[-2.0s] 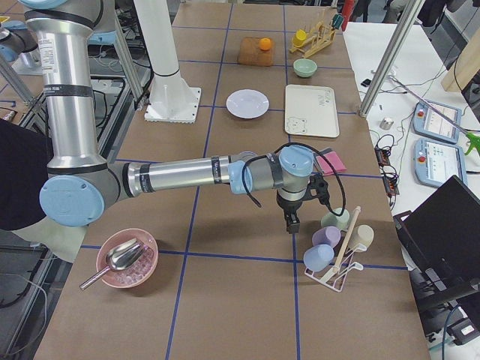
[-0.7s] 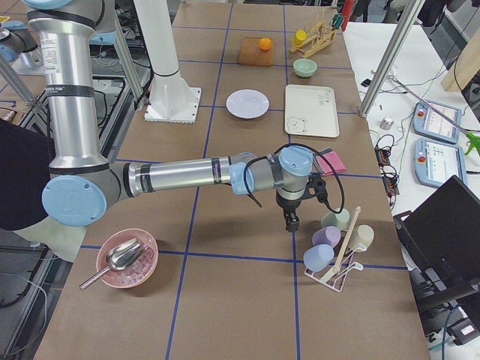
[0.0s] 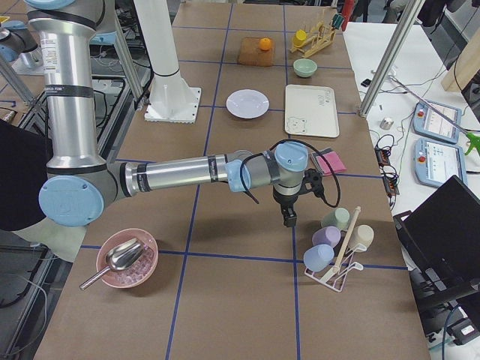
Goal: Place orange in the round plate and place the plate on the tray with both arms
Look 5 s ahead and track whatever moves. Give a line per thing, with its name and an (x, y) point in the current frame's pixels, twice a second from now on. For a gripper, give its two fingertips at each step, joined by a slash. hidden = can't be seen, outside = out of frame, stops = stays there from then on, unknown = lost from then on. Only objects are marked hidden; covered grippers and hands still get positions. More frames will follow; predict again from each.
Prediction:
orange: (265, 44) (265, 44) (265, 44) (265, 44) (265, 44) (265, 44) (265, 44) (265, 44) (264, 52) (263, 63) (263, 74)
robot's left gripper: outside (283, 1)/(277, 6) (279, 16)/(273, 23) (274, 27)/(267, 34) (271, 33)/(264, 40) (271, 35)/(264, 42) (272, 37)/(265, 44) (271, 39)/(264, 46) (272, 42)/(267, 48) (276, 53)/(272, 58) (271, 68)/(268, 74)
robot's right gripper: (279, 201)/(286, 224) (277, 195)/(287, 216) (277, 193)/(287, 214) (276, 193)/(286, 214) (275, 194)/(285, 214) (274, 194)/(284, 215) (274, 194)/(284, 215) (274, 195)/(284, 215) (275, 193)/(285, 214) (276, 188)/(286, 208) (276, 181)/(287, 200)

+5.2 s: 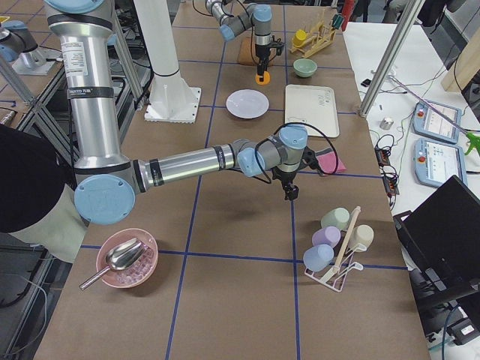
orange: (263, 78) (254, 91) (251, 97) (248, 101) stops
robot's left gripper: (267, 73)/(264, 80) (257, 89)/(254, 97) (254, 97)/(250, 105) (250, 98)/(246, 107) (251, 97)/(246, 107) (256, 88)/(252, 98) (270, 62)/(266, 70) (282, 42)/(279, 51) (286, 31)/(282, 39) stops
robot's right gripper: (275, 180)/(287, 198) (275, 178)/(287, 196) (275, 178)/(287, 196) (275, 178)/(286, 196) (274, 177)/(286, 195) (275, 162)/(285, 180) (272, 136)/(277, 153) (264, 111)/(264, 129) (252, 99)/(249, 117) (238, 107)/(235, 124) (237, 103)/(235, 121)

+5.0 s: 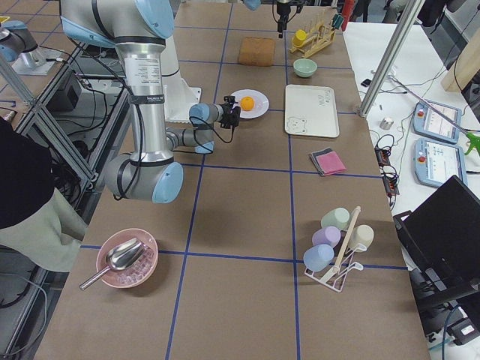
orange: (247, 103) (247, 103) (247, 103) (247, 103) (248, 100) (252, 97) (258, 94) (264, 91) (284, 94) (303, 97) (318, 99)
round white plate: (247, 103) (247, 103) (247, 103) (248, 103) (249, 101) (252, 98) (257, 96) (262, 93) (280, 96) (299, 99) (312, 102)
robot's right gripper: (237, 103)/(235, 121) (240, 101)/(236, 118) (242, 100)/(238, 116) (244, 101)/(239, 117) (243, 106)/(242, 112) (245, 105)/(245, 106) (248, 101)/(248, 102) (254, 99)/(253, 100) (276, 101)/(275, 102) (298, 102)/(298, 102) (303, 103)/(302, 103)

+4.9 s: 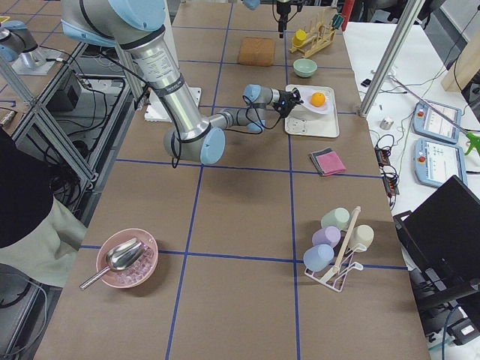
robot's left gripper: (286, 29)/(283, 37) (287, 29)/(283, 37) (287, 29)/(284, 37) (287, 28)/(284, 36) (287, 27)/(283, 35) (287, 27)/(281, 35) (288, 25)/(281, 32) (290, 16)/(281, 24) (288, 9)/(279, 16) (287, 4)/(278, 11) outside/(278, 6)
robot's right gripper: (303, 102)/(302, 103) (302, 105)/(301, 106) (302, 103)/(298, 110) (289, 98)/(280, 113) (274, 102)/(272, 120) (284, 116)/(287, 132) (287, 142)/(296, 158) (289, 163)/(300, 178) (288, 187)/(301, 202) (290, 190)/(305, 206) (265, 188)/(279, 206)

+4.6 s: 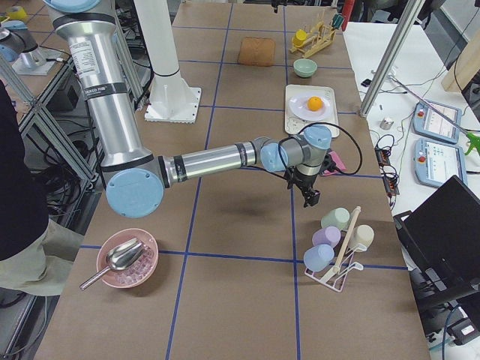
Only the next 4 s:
robot's left gripper: (287, 3)/(278, 10) outside/(278, 5) outside/(278, 1) stops
robot's right gripper: (288, 188)/(303, 205) (261, 189)/(274, 208) (256, 192)/(268, 211) (258, 198)/(270, 218) (260, 197)/(271, 218) (263, 195)/(274, 216) (263, 196)/(275, 217) (265, 195)/(277, 216) (267, 195)/(279, 216)

